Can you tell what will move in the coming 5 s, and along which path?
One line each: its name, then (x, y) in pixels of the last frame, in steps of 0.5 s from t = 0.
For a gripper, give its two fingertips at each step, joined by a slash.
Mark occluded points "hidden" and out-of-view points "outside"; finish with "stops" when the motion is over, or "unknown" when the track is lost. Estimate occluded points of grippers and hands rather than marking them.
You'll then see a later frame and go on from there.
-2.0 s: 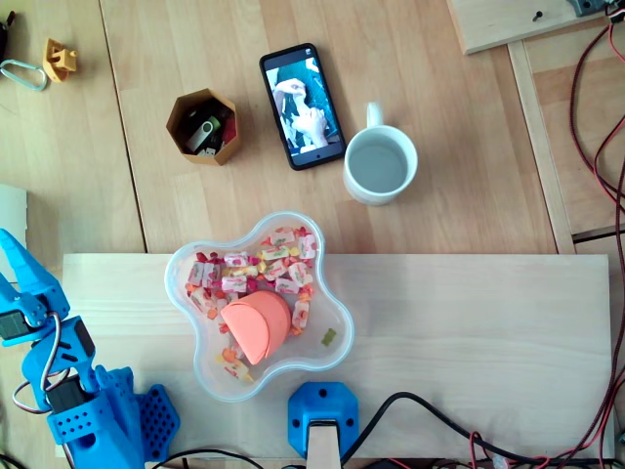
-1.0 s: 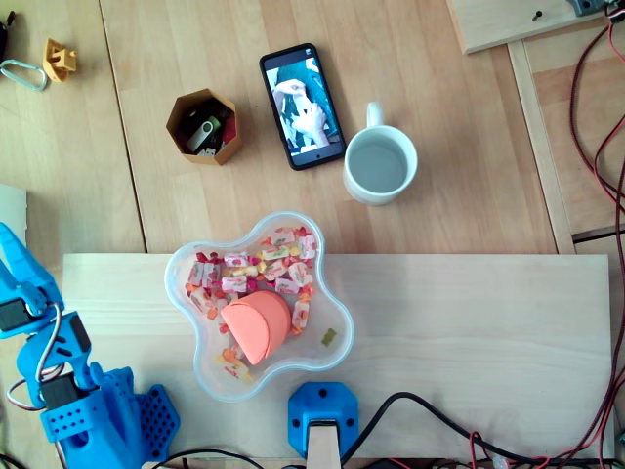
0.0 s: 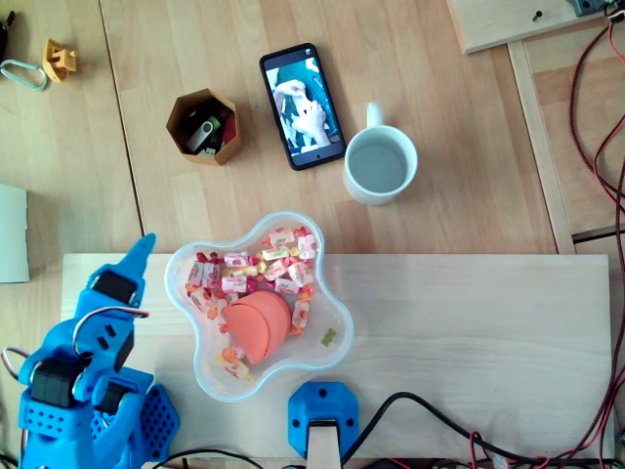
gripper: (146, 254)/(153, 235) (152, 248)/(156, 238) (169, 262)/(175, 252) (187, 273)/(196, 258) (190, 277)/(200, 249) (205, 302)/(216, 273) (206, 304)/(217, 275) (219, 291)/(230, 263) (218, 293)/(229, 266) (216, 298)/(227, 271) (219, 301)/(231, 274)

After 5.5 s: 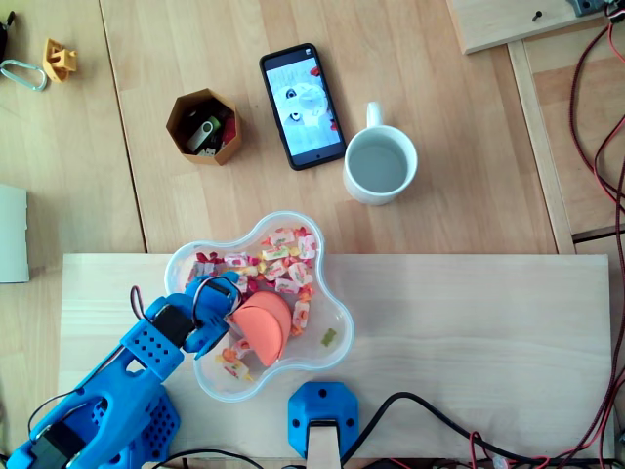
gripper: (224, 306)/(237, 280) (232, 296)/(245, 270) (231, 297)/(245, 271) (230, 299)/(244, 273) (225, 295)/(238, 268) (225, 295)/(231, 283) (225, 295)/(227, 289) (225, 294)/(235, 271) (231, 299)/(242, 276) (235, 298)/(247, 276) (236, 299)/(247, 276)

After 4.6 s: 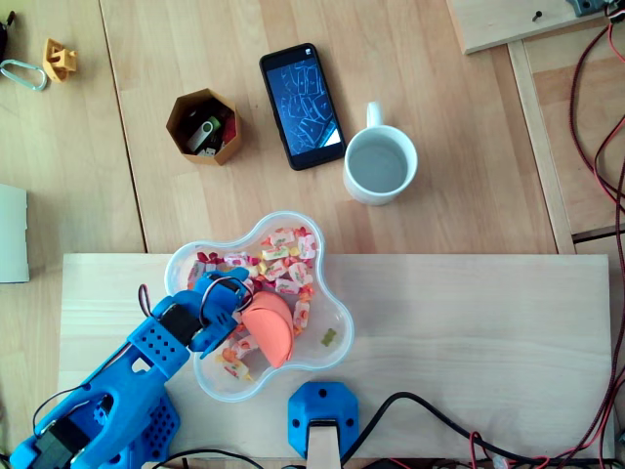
pink wrapped candy: (242, 287) (242, 287) (243, 287) (243, 287) (244, 287) (244, 287) hidden hidden (258, 281) (259, 276) (240, 272)
gripper: (236, 298)/(247, 276) (236, 298)/(247, 276) (235, 298)/(247, 276) (237, 297)/(249, 275) (237, 298)/(246, 280) (240, 294)/(246, 282) (244, 288)/(250, 278) (245, 287)/(250, 278) (253, 277)/(257, 268) (257, 267)/(262, 259) (230, 266)/(235, 258)

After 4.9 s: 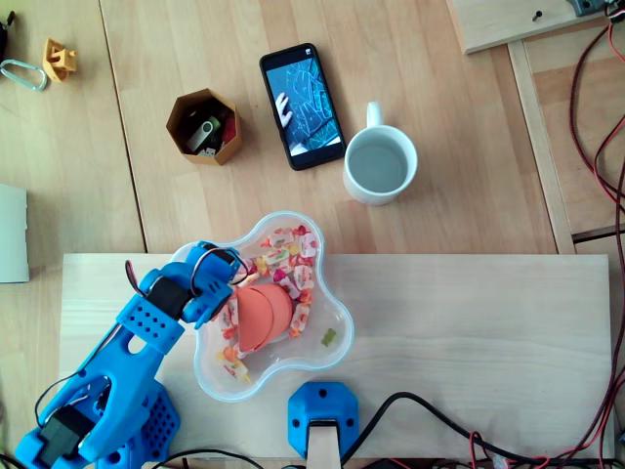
pink wrapped candy: (240, 273) (238, 272) (226, 264) (199, 218) (228, 186) (283, 182) (329, 177) (351, 167) (374, 164) (381, 165) (380, 168)
gripper: (230, 266)/(235, 258) (230, 263)/(235, 255) (214, 262)/(218, 255) (179, 224)/(182, 217) (211, 192)/(212, 187) (272, 180)/(275, 174) (313, 174)/(317, 168) (334, 164)/(339, 159) (362, 160)/(368, 155) (367, 163)/(373, 159) (368, 165)/(373, 161)

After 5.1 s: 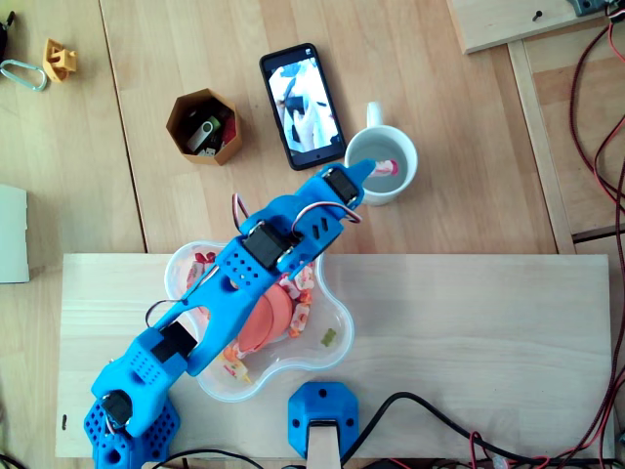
pink wrapped candy: (380, 168) (388, 155) (387, 157) (387, 157) (382, 163) (371, 178) stops
gripper: (368, 165)/(373, 161) (376, 153)/(381, 149) (375, 155)/(380, 150) (375, 155)/(381, 150) (375, 155)/(382, 149) (375, 155)/(387, 144) (359, 135)/(370, 125) (339, 116)/(340, 116) (139, 211)/(139, 211) outside outside

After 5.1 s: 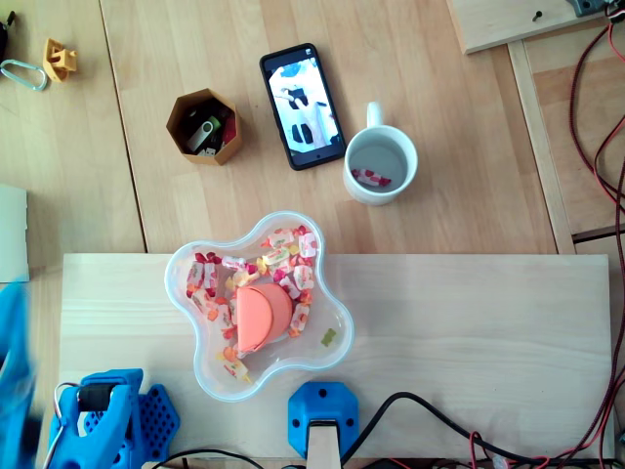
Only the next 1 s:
gripper: (22, 269)/(22, 269) (87, 187)/(87, 187) (84, 203)/(84, 203)

